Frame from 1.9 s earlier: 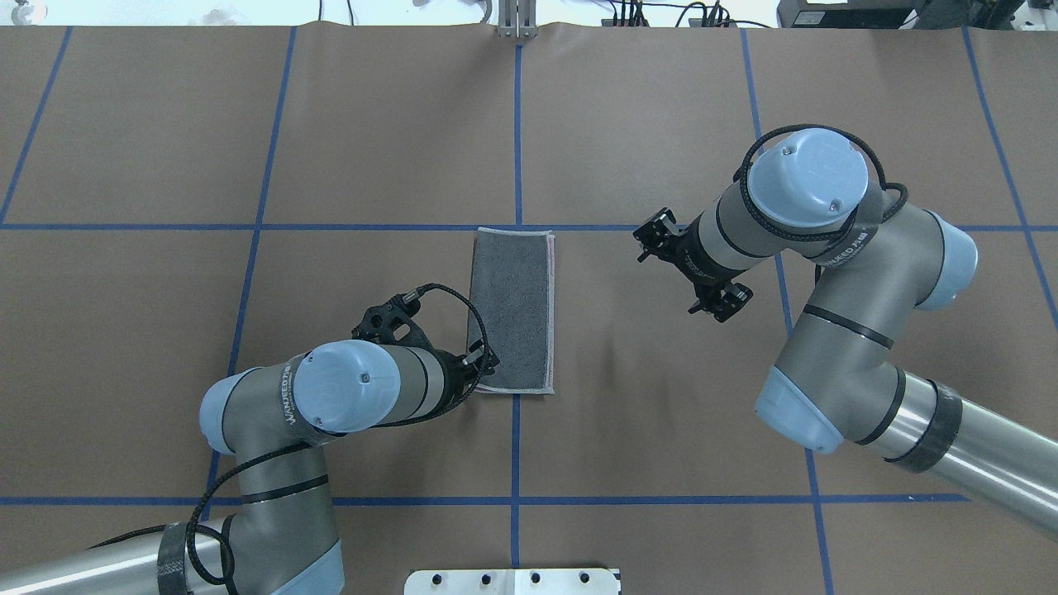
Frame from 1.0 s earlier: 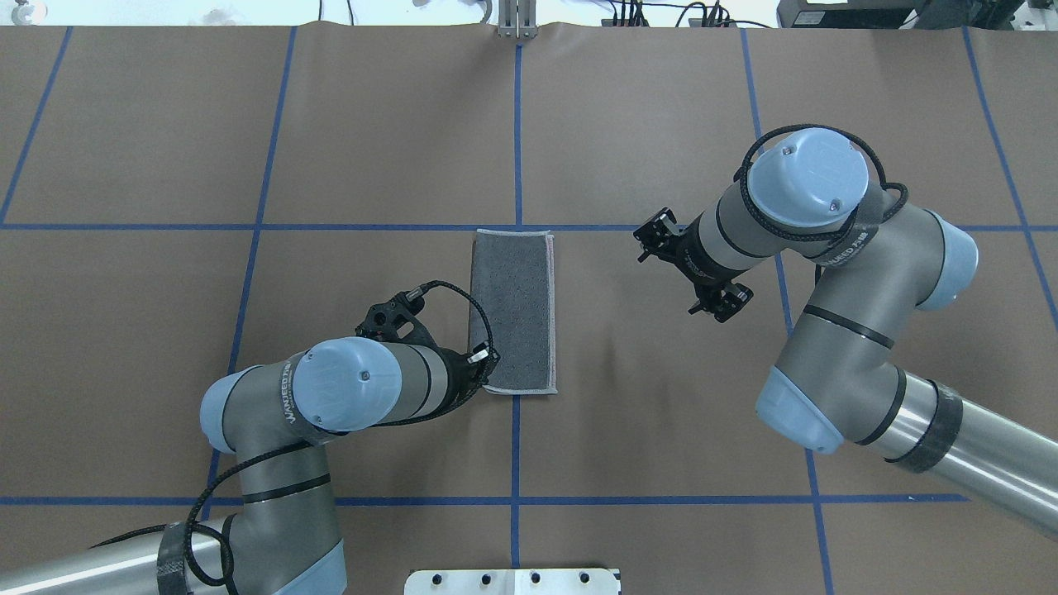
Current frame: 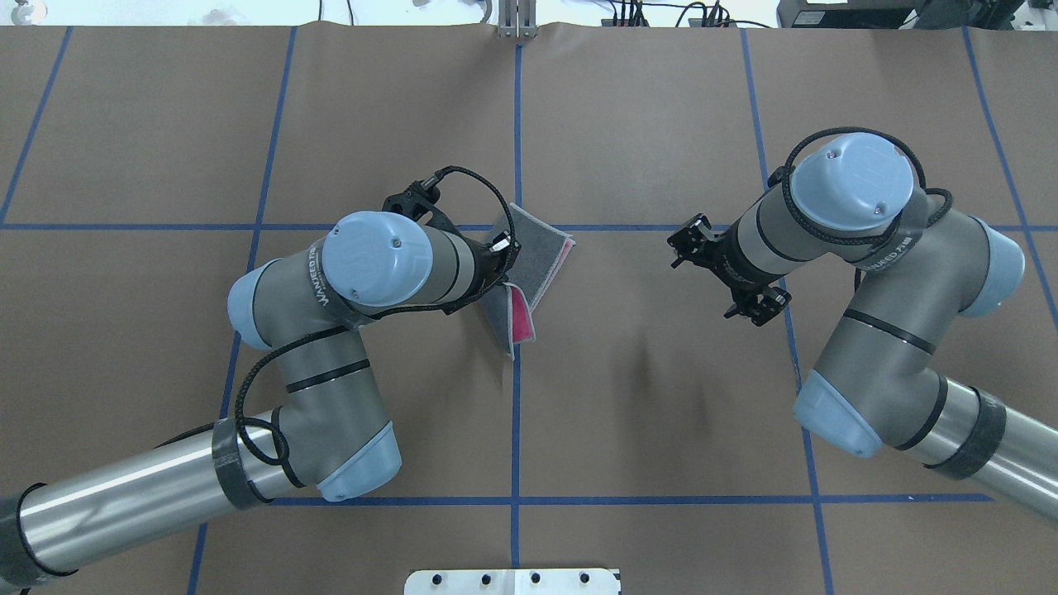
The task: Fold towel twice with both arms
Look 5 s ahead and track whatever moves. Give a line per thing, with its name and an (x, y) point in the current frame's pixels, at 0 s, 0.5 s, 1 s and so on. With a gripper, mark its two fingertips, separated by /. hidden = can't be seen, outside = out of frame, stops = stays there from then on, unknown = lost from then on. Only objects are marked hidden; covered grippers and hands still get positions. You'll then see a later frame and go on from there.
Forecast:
grey towel with pink underside: (521, 276) (522, 265) (522, 254) (521, 245) stops
robot's left gripper: (500, 278)/(500, 277) (517, 233)/(518, 232) (519, 209)/(520, 208) (519, 196)/(520, 196) (508, 189)/(519, 178) (495, 180)/(536, 137) (439, 183)/(481, 139) (385, 202)/(429, 160) stops
robot's right gripper: (677, 265)/(725, 311) (711, 263)/(761, 307) (717, 262)/(767, 305) (717, 261)/(768, 304) (719, 263)/(770, 307) (700, 265)/(750, 307) (617, 267)/(667, 306) (558, 258)/(606, 277) (543, 247)/(582, 253) (542, 246)/(572, 249) (544, 247)/(572, 250)

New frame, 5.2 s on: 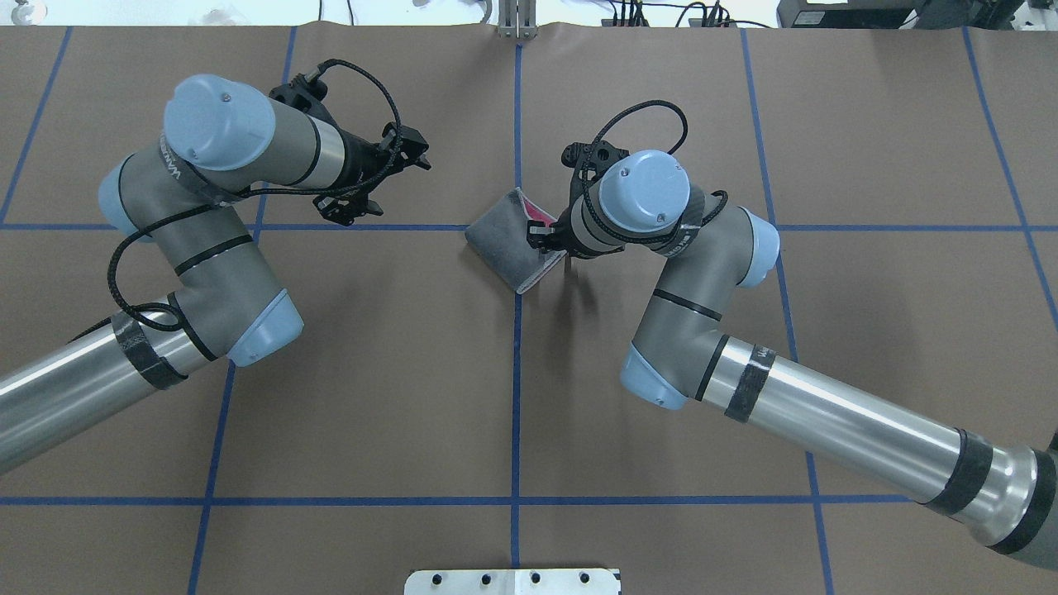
robot's left gripper: (380, 209)/(424, 167) (381, 211)/(424, 169) (381, 212)/(425, 171) (381, 213)/(424, 172) (382, 212)/(425, 171) (384, 208)/(427, 166) (389, 209)/(432, 167) (409, 213)/(452, 171) (475, 212)/(519, 170) (486, 199)/(527, 157) (488, 209)/(527, 170)
robot's right gripper: (546, 248)/(571, 250) (549, 249)/(569, 251) (558, 250)/(558, 250) (557, 232)/(557, 232) (565, 220)/(566, 220) (573, 226)/(574, 226) (579, 233)/(579, 233) (581, 236)/(582, 236) (576, 240)/(588, 242) (583, 245)/(596, 248) (619, 219)/(664, 230)

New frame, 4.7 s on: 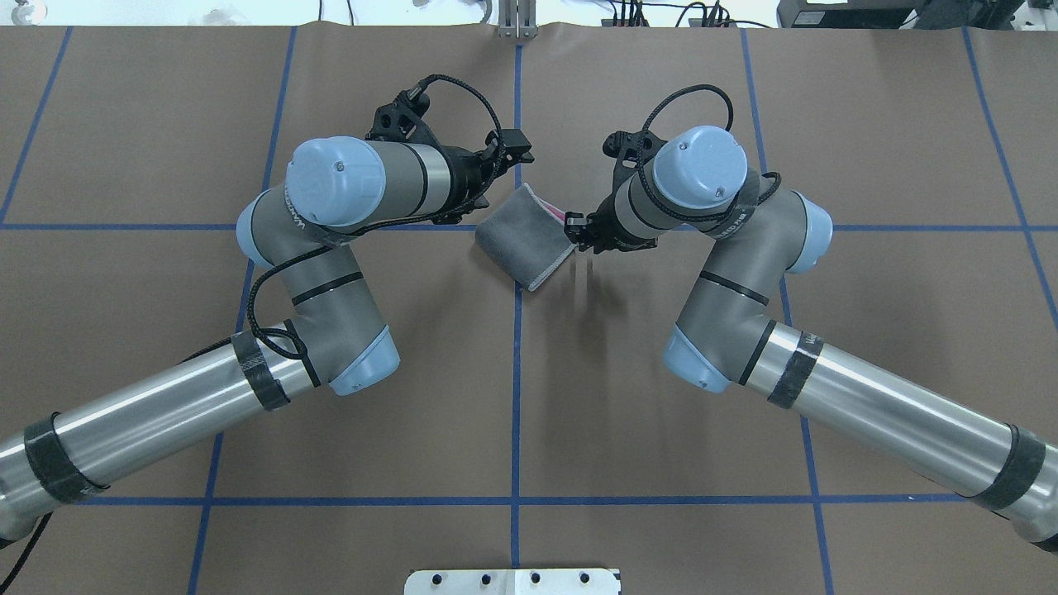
robot's left gripper: (486, 199)/(526, 159) (489, 215)/(527, 177) (491, 232)/(530, 196) (489, 233)/(527, 196) (489, 222)/(528, 184) (398, 228)/(442, 188) (197, 250)/(264, 237) outside/(38, 269) outside outside outside
robot's right gripper: (587, 242)/(607, 246) (635, 206)/(688, 221) (660, 186)/(714, 203) (666, 182)/(721, 201) (687, 177)/(741, 197) (777, 171)/(831, 192) (915, 183)/(973, 195) (1025, 204)/outside outside outside outside

